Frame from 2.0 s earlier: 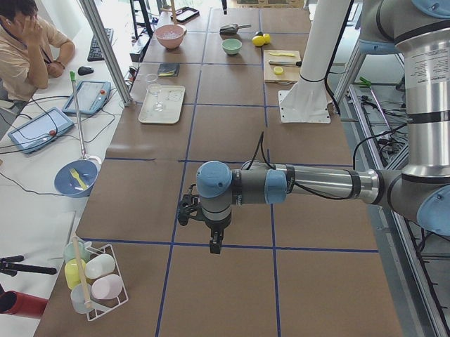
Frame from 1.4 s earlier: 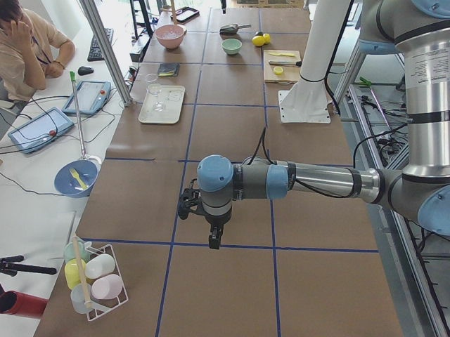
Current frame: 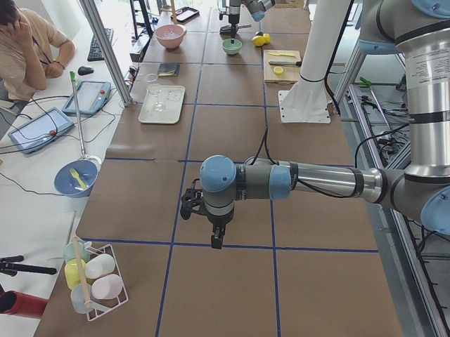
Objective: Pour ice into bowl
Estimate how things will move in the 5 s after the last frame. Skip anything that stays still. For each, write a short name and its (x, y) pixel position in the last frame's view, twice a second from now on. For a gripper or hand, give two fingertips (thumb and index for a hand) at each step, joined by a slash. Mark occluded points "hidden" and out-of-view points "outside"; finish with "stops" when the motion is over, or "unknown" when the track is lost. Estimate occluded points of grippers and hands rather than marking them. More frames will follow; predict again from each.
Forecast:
green bowl: (232, 46) (233, 47) (228, 52) (221, 62) (223, 86) (225, 101) (227, 108) (228, 113) stops
hand on the left: (11, 29)/(14, 20) (12, 31)/(15, 23) (12, 33)/(16, 24) (12, 34)/(16, 25) (12, 34)/(17, 25) (12, 33)/(16, 25) (11, 31)/(16, 24) (11, 28)/(17, 21) (12, 29)/(18, 21) (16, 29)/(22, 22) (21, 29)/(26, 22)
robot's left gripper: (219, 244)/(224, 218) (219, 244)/(224, 218) (219, 243)/(224, 218) (218, 242)/(224, 217) (218, 242)/(224, 217) (218, 243)/(224, 217) (219, 242)/(224, 217) (219, 243)/(224, 217) (217, 240)/(222, 215) (203, 223)/(212, 199) (208, 203)/(216, 180)
robot's right gripper: (233, 44)/(233, 40) (233, 45)/(233, 43) (229, 46)/(229, 45) (223, 61)/(223, 61) (230, 86)/(230, 86) (231, 99)/(231, 99) (234, 105)/(234, 104) (235, 109)/(235, 109) (226, 103)/(232, 99) (217, 72)/(225, 68) (217, 63)/(225, 59)

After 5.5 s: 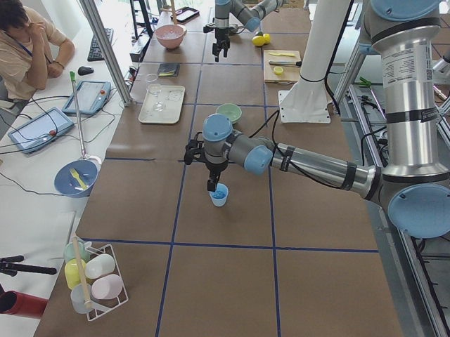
robot's left gripper: (214, 189)/(220, 169) (217, 185)/(224, 167) (233, 193)/(235, 176) (242, 195)/(241, 180) (233, 202)/(231, 185) (227, 201)/(225, 184) (224, 203)/(222, 186) (223, 207)/(221, 190) (222, 207)/(220, 191) (221, 209)/(219, 193) (217, 211)/(215, 194)

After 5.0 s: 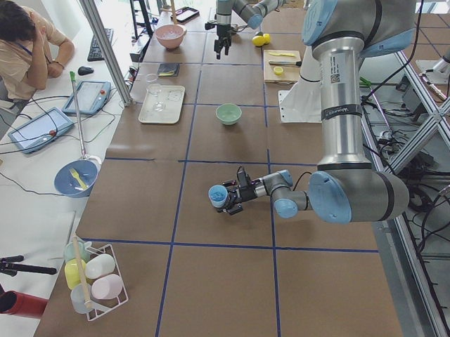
light blue cup: (218, 196) (217, 194) (215, 193) (214, 174) (213, 150) (214, 130) (222, 120) (228, 111) (229, 108) (229, 110) (228, 112)
robot's left gripper: (217, 210)/(215, 194) (215, 209)/(212, 192) (212, 205)/(210, 189) (209, 200)/(207, 188) (207, 171)/(207, 161) (207, 132)/(209, 124) (215, 119)/(219, 118) (222, 109)/(226, 113) (223, 104)/(227, 112) (222, 103)/(226, 114) (221, 106)/(225, 118)

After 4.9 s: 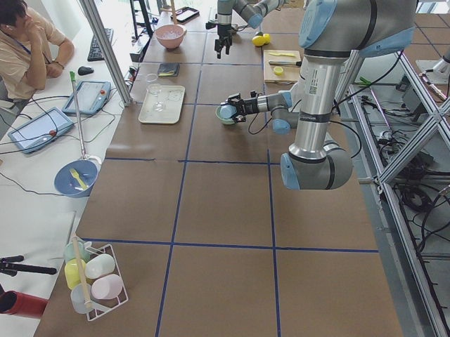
light blue cup: (228, 112) (228, 111) (227, 111) (227, 113) (228, 127) (224, 148) (220, 171) (217, 185) (217, 190) stops
hand on the left: (24, 25)/(27, 17) (24, 25)/(27, 18) (23, 26)/(26, 19) (24, 26)/(25, 21) (25, 28)/(26, 23) (25, 30)/(27, 24) (25, 32)/(27, 26) (22, 33)/(25, 26) (20, 33)/(21, 27) (18, 35)/(17, 30) (16, 37)/(13, 32)
robot's left gripper: (221, 106)/(225, 118) (221, 106)/(224, 118) (220, 106)/(224, 116) (220, 113)/(224, 114) (222, 132)/(225, 125) (222, 166)/(222, 155) (217, 185)/(216, 173) (214, 198)/(211, 185) (213, 200)/(211, 187) stops

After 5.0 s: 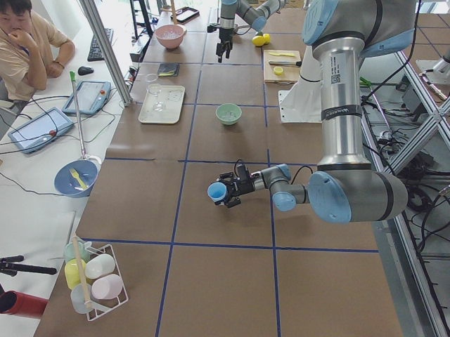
hand on the left: (15, 37)/(13, 32) (15, 37)/(12, 32) (14, 37)/(11, 32) (14, 37)/(11, 32) (14, 37)/(11, 32) (15, 34)/(14, 27) (16, 31)/(18, 22) stops
robot's left gripper: (215, 203)/(212, 186) (216, 205)/(213, 187) (222, 202)/(220, 186) (227, 202)/(226, 185) (234, 205)/(234, 188) (239, 210)/(241, 192) (234, 212)/(238, 194) (228, 211)/(235, 194) (214, 215)/(224, 197) (201, 215)/(212, 197) (198, 216)/(209, 198)
robot's right gripper: (220, 63)/(227, 59) (220, 63)/(227, 59) (221, 63)/(227, 59) (221, 62)/(228, 58) (221, 62)/(228, 58) (221, 62)/(228, 58) (226, 69)/(232, 64) (229, 80)/(234, 76) (228, 97)/(232, 91) (231, 108)/(233, 99) (231, 112)/(233, 104)

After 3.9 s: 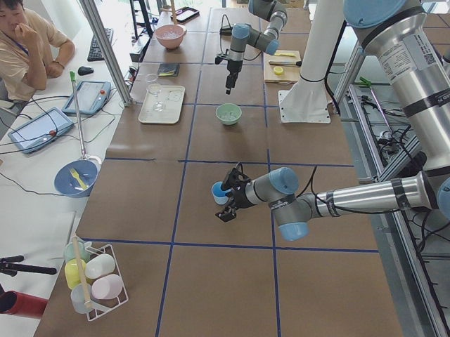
green bowl: (229, 114) (229, 114) (229, 114) (229, 114) (225, 92) (222, 70) (223, 53) (226, 41) (231, 43) (233, 47) (235, 50)
robot's left gripper: (217, 215)/(226, 197) (202, 215)/(213, 197) (199, 216)/(210, 198) (198, 215)/(209, 198) (204, 218)/(214, 199) (208, 221)/(215, 200) (205, 221)/(211, 199) (198, 221)/(205, 198) stops
robot's right gripper: (228, 94)/(233, 88) (230, 107)/(233, 98) (231, 112)/(233, 104) (231, 111)/(232, 108) (225, 96)/(226, 96) (224, 65)/(224, 65) (224, 45)/(224, 45) (227, 37)/(227, 37) (232, 42)/(232, 42) (234, 47)/(234, 47) (235, 48)/(235, 48)

